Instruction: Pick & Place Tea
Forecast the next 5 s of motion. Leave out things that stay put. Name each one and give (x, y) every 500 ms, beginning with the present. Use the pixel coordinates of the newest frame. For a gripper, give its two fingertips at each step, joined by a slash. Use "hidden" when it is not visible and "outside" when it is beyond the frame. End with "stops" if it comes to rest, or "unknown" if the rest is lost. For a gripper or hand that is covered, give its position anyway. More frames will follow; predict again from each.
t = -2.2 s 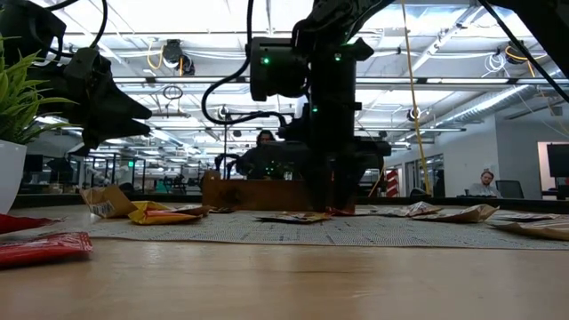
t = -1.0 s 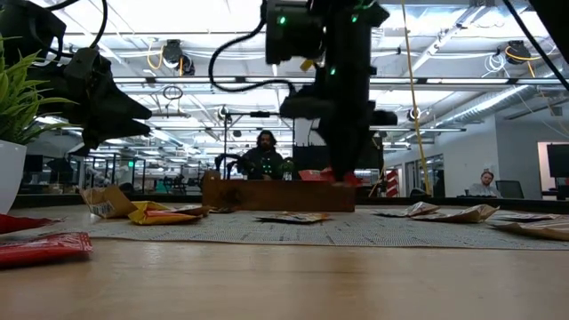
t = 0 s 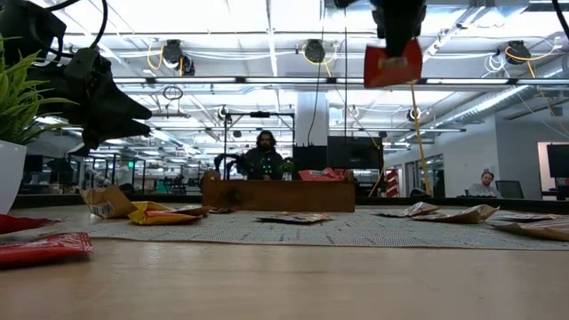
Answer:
red tea packet: (393, 63) (371, 84) (350, 106) (328, 127) (324, 148) (322, 162) (323, 171) (322, 176) stops
robot's right gripper: (389, 61)/(389, 61) (367, 73)/(367, 73) (331, 93)/(331, 93) (326, 121)/(326, 121) (323, 148)/(323, 148) (320, 160)/(320, 160) (323, 170)/(323, 167) (320, 155)/(320, 151) (304, 140)/(304, 140) (314, 164)/(314, 164) (315, 176)/(315, 176)

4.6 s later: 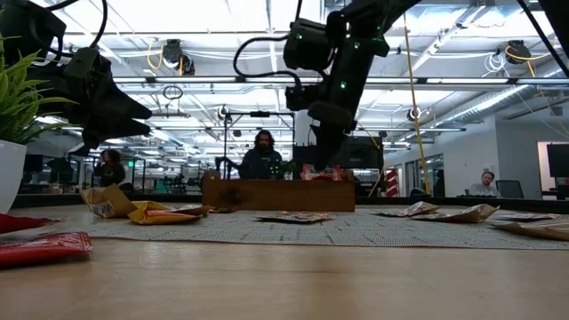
robot's right gripper: (314, 166)/(314, 166) (317, 179)/(317, 179) (319, 178)/(319, 178) (318, 144)/(318, 144) (315, 78)/(315, 78) (318, 68)/(318, 68) (356, 81)/(356, 81) (423, 89)/(421, 91) (467, 106)/(441, 108) (480, 162)/(450, 158) (485, 199)/(453, 193)

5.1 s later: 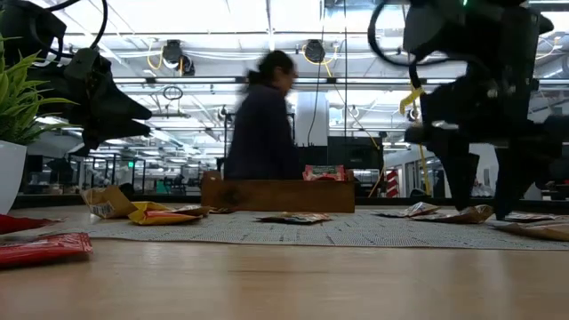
brown tea packet: (459, 214) (461, 212) (446, 173) (392, 105) (343, 53) (311, 70) (279, 87) (268, 127) hidden hidden hidden
robot's right gripper: (487, 209)/(455, 201) (474, 214)/(470, 212) (462, 178)/(460, 178) (401, 101)/(400, 101) (352, 48)/(352, 49) (309, 41)/(308, 42) (274, 65)/(274, 66) (276, 133)/(276, 133) (290, 176)/(290, 176) (284, 177)/(285, 176) (269, 161)/(274, 161)

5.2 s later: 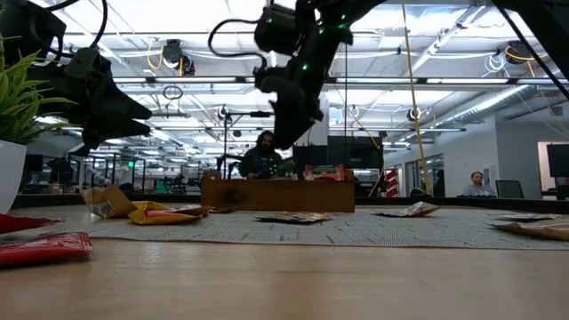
beige printed tea packet: (409, 211) (409, 211) (409, 211) (409, 211) (409, 211) (409, 211) (409, 211) (413, 211) (414, 211) (414, 180) (413, 141)
robot's right gripper: (272, 147)/(278, 148) (293, 87)/(299, 93) (346, 53)/(347, 63) (398, 54)/(387, 67) (415, 107)/(409, 116) (410, 157)/(418, 160) (407, 184)/(417, 186) (409, 203)/(421, 204) (412, 203)/(415, 203) (413, 199)/(413, 199) (406, 142)/(406, 142)

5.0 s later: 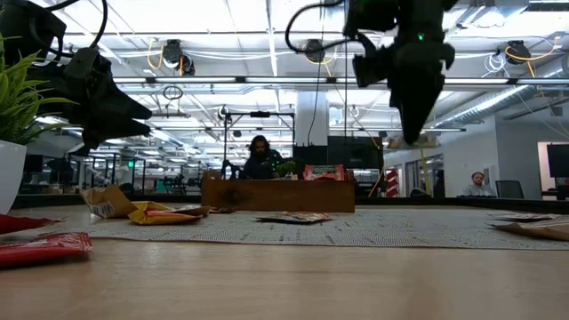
beige printed tea packet: (413, 141) (395, 112) (326, 118) (285, 135) (276, 150) (283, 172) (288, 178) stops
robot's right gripper: (406, 142)/(406, 142) (387, 110)/(387, 110) (323, 114)/(323, 114) (288, 127)/(288, 127) (273, 134)/(273, 134) (284, 158)/(284, 158) (288, 166)/(287, 166) (288, 165)/(287, 157) (294, 132)/(295, 124) (331, 110)/(332, 108) (381, 76)/(380, 81)

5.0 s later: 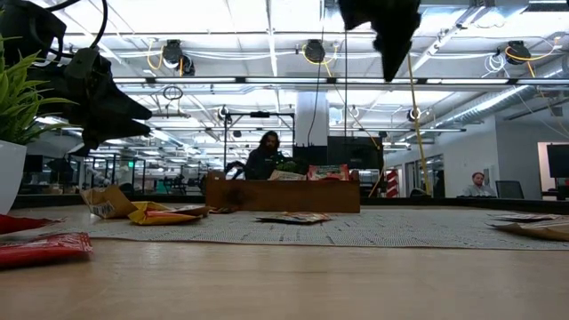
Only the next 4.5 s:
tan tea packet: (526, 218) (526, 218) (526, 218) (526, 218) (526, 218) (528, 217) (529, 207) (509, 171) (489, 135) (463, 92)
robot's right gripper: (381, 76)/(380, 81) (436, 33)/(430, 43) (516, 82)/(499, 90) (532, 128)/(511, 132) (560, 177)/(531, 176) outside/(553, 212) outside/(567, 216) (567, 205)/(565, 205) (508, 138)/(507, 138) (485, 85)/(485, 85)

